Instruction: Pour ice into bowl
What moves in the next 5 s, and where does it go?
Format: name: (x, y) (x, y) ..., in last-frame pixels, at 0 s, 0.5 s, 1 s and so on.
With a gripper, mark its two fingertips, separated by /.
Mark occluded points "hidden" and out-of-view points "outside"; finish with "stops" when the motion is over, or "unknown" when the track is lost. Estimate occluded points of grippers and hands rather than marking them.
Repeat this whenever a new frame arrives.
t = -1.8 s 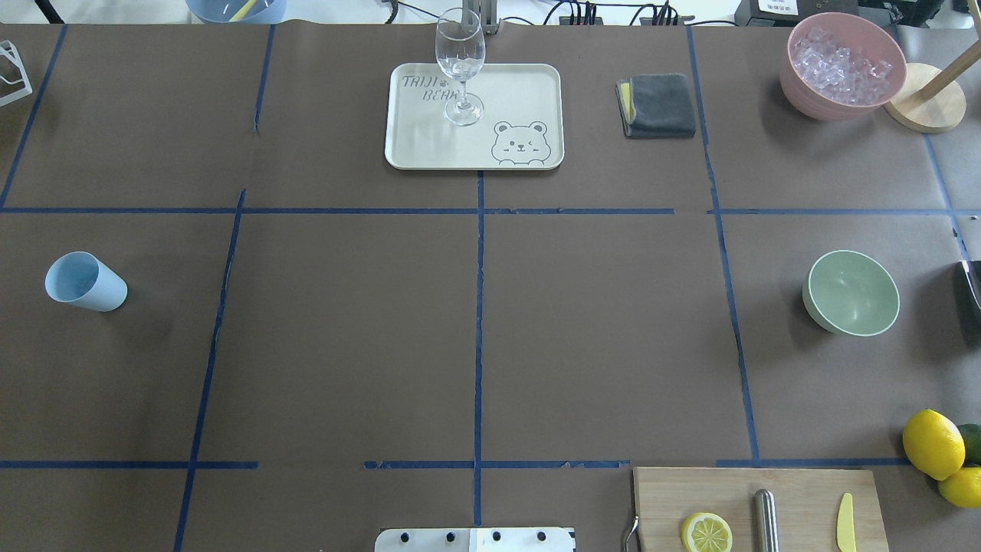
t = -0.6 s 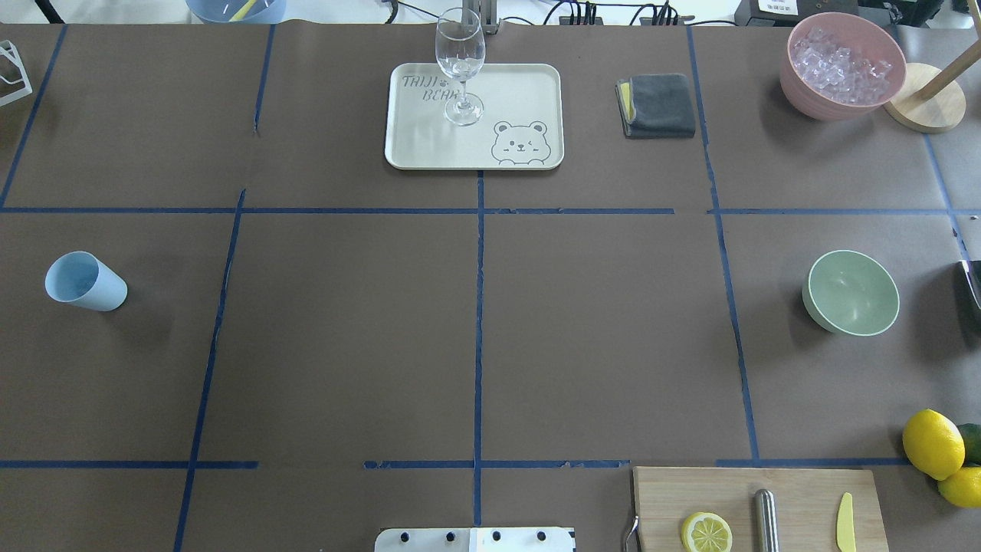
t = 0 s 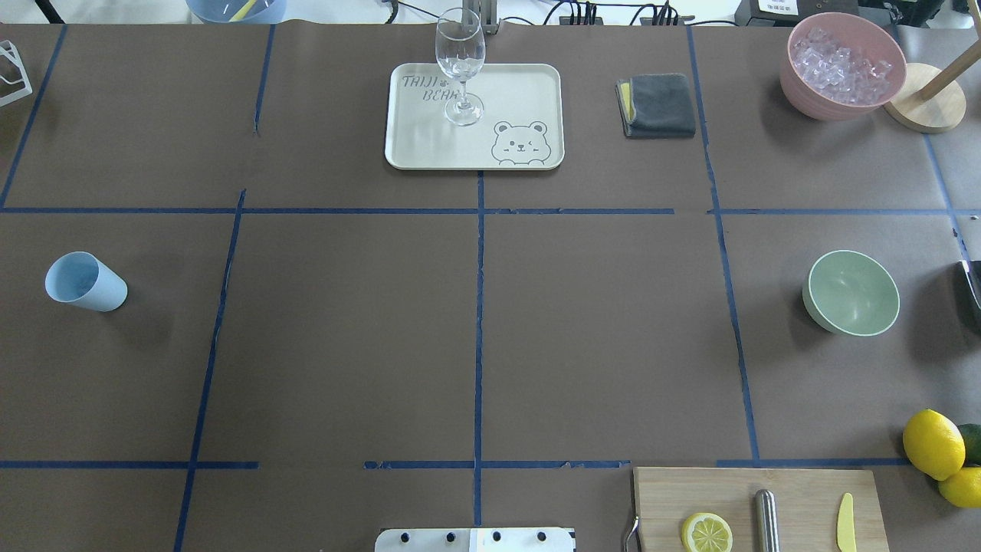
green bowl: (851, 293) (851, 293) (851, 293) (851, 293) (844, 291) (818, 271) (746, 247) (630, 244) (530, 241) (430, 243) (386, 257)
robot's left gripper: outside outside outside outside outside outside outside/(30, 266) (29, 320)/(91, 321) (20, 337)/(84, 337) (33, 326)/(96, 325) (59, 318)/(120, 317)
robot's right gripper: outside (923, 247)/(977, 257) (874, 276)/(923, 285) (859, 291)/(905, 298) (872, 297)/(878, 298) (854, 286)/(856, 287) (772, 248)/(775, 249) (642, 248)/(645, 249) (554, 266)/(557, 267) (474, 264)/(477, 265) (430, 276)/(433, 277)

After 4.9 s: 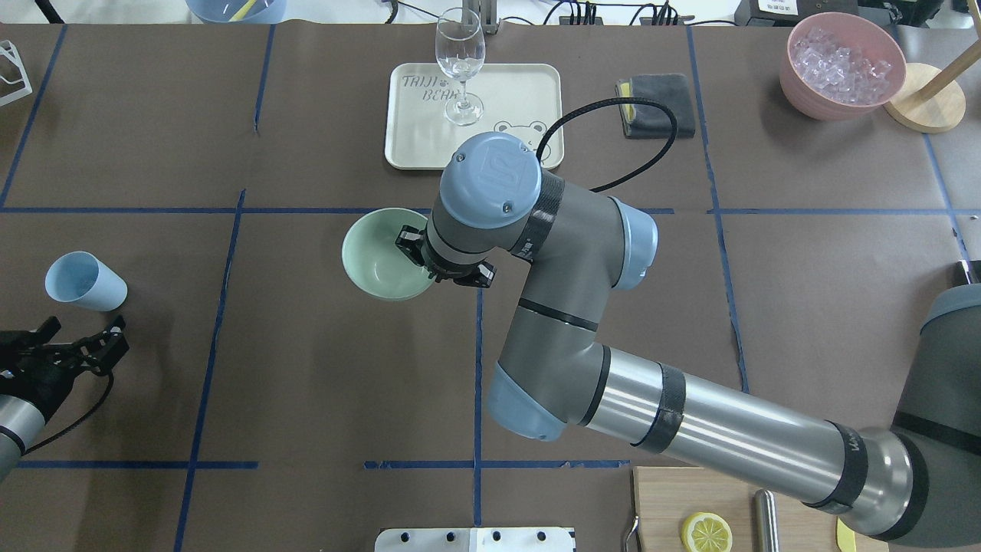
green bowl: (389, 255) (372, 268) (363, 278) (361, 283) (354, 293) (345, 306) stops
light blue cup: (86, 282) (86, 282) (86, 274) (86, 267) (92, 227) (88, 182) (99, 161) (125, 167) (169, 215) (201, 248) (226, 267)
robot's left gripper: (60, 319)/(120, 318) (45, 309)/(107, 308) (60, 271)/(122, 268) (64, 253)/(124, 250) (84, 215)/(130, 218) (75, 162)/(124, 168) (86, 137)/(135, 143) (120, 150)/(169, 160) (152, 196)/(205, 209) (179, 229)/(231, 247) (212, 236)/(250, 258)
robot's right gripper: (436, 273)/(439, 274) (415, 288)/(418, 289) (407, 298)/(410, 299) (406, 301)/(409, 302) (401, 307)/(403, 309) (385, 322)/(388, 323) (358, 282)/(399, 299) (419, 239)/(476, 265) (502, 239)/(560, 262) (523, 241)/(580, 263) (526, 242)/(583, 264)

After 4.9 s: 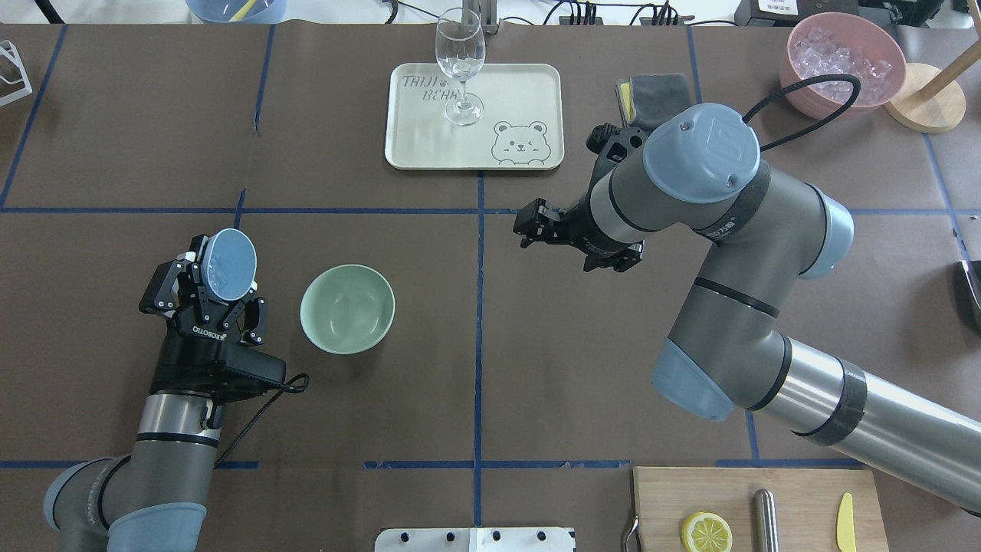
light blue cup: (225, 267) (227, 268) (229, 270) (230, 271) (231, 273) (235, 274) (250, 277) (268, 283) (288, 294) (296, 300) (263, 292)
pile of ice cubes: (218, 273) (256, 284) (294, 295) (337, 307) (354, 317) stops
single ice cube: hidden hidden hidden (391, 297) (489, 266) (503, 262) stops
robot's left gripper: (205, 236)/(247, 257) (251, 244)/(272, 266) (254, 243)/(256, 262) (256, 244)/(248, 261) (257, 245)/(247, 262) (256, 243)/(250, 261) (277, 248)/(277, 270) (288, 252)/(300, 277) (303, 264)/(328, 294) (295, 269)/(326, 300) (240, 253)/(272, 286)

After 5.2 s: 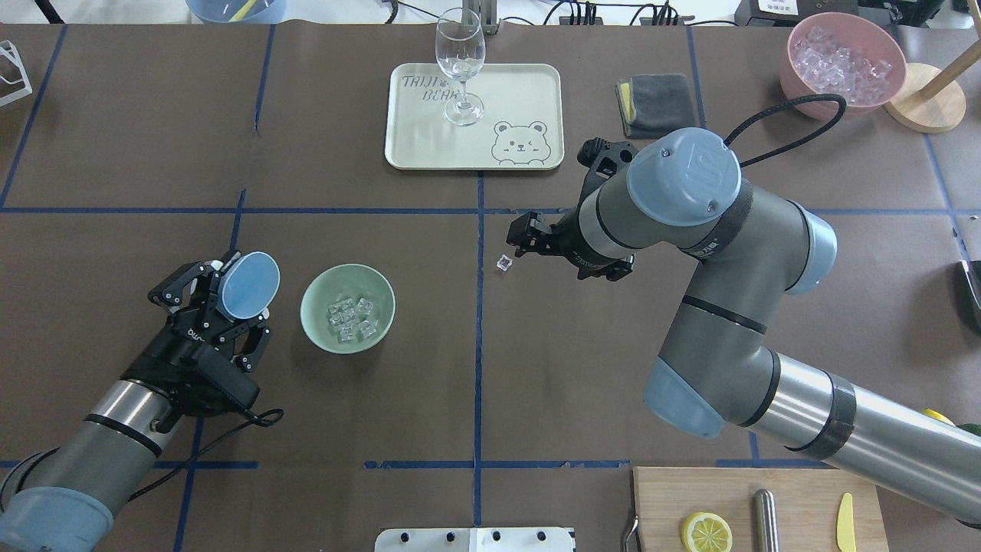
light blue cup: (245, 288) (169, 275) (106, 283) (79, 298) (62, 283) (50, 262) (55, 269) (57, 275) (59, 281) (61, 286) (64, 291)
robot's left gripper: (217, 246)/(250, 279) (154, 237)/(195, 266) (96, 255)/(142, 275) (69, 282)/(111, 293) (50, 260)/(93, 261) (39, 242)/(83, 240) (44, 257)/(87, 253) (51, 265)/(94, 262) (30, 269)/(92, 264) (27, 267)/(91, 263) (24, 263)/(88, 260)

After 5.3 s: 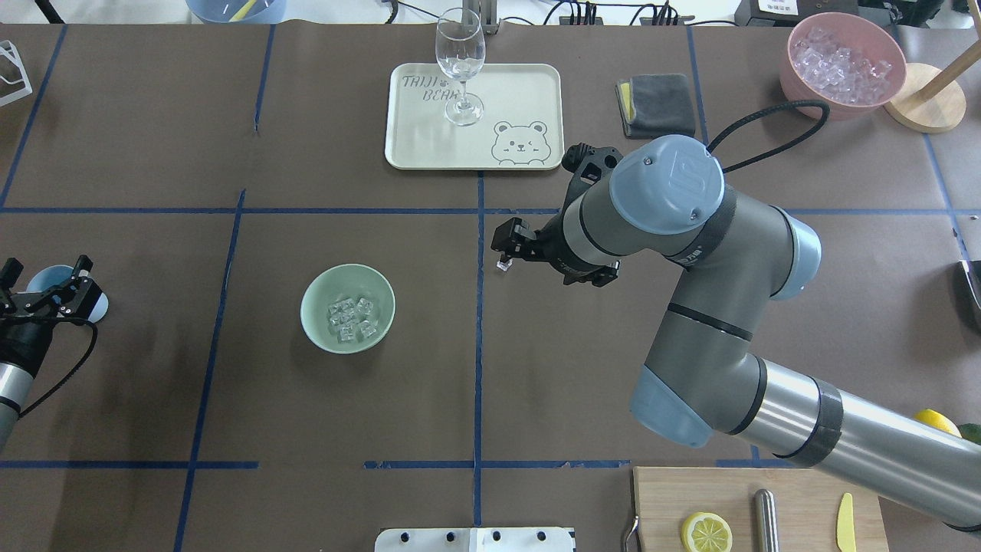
green bowl: (348, 308) (348, 308) (348, 308) (348, 308) (348, 308) (346, 305) (349, 291) (459, 257) (661, 211) (856, 226) (920, 257)
pile of ice cubes: (353, 317) (353, 317) (353, 317) (353, 317) (353, 317) (350, 316) (352, 305) (453, 272) (647, 231) (839, 242) (905, 270)
robot's left gripper: (22, 259)/(87, 257) (19, 237)/(89, 243) outside/(58, 194) outside/(44, 142) outside/(22, 110) outside/(3, 80) outside outside outside outside outside
robot's right gripper: (504, 257)/(562, 277) (451, 264)/(510, 284) (391, 275)/(448, 294) (377, 291)/(434, 308) (371, 307)/(425, 322) (392, 318)/(401, 320) (392, 299)/(395, 300) (521, 260)/(524, 261) (705, 214)/(708, 215) (908, 230)/(911, 230) (965, 253)/(968, 253)

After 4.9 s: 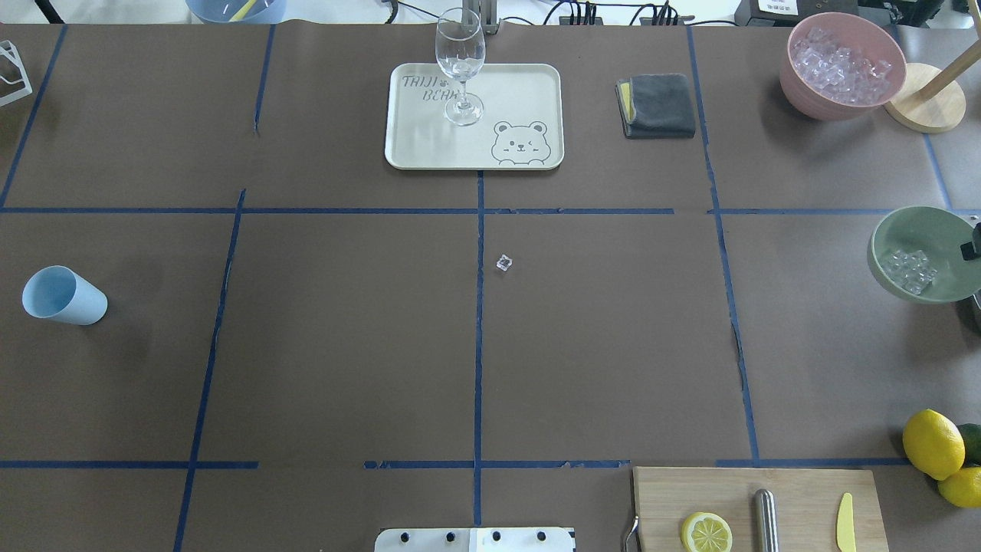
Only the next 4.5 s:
green bowl: (924, 255) (901, 268) (878, 282) (854, 296) stops
pile of ice cubes: (909, 268) (885, 281) (861, 293) (838, 306) stops
robot's right gripper: (966, 253)/(969, 253) (932, 265)/(935, 265) (890, 292)/(892, 292) (879, 297)/(895, 298) (897, 295)/(947, 292) outside outside outside outside outside

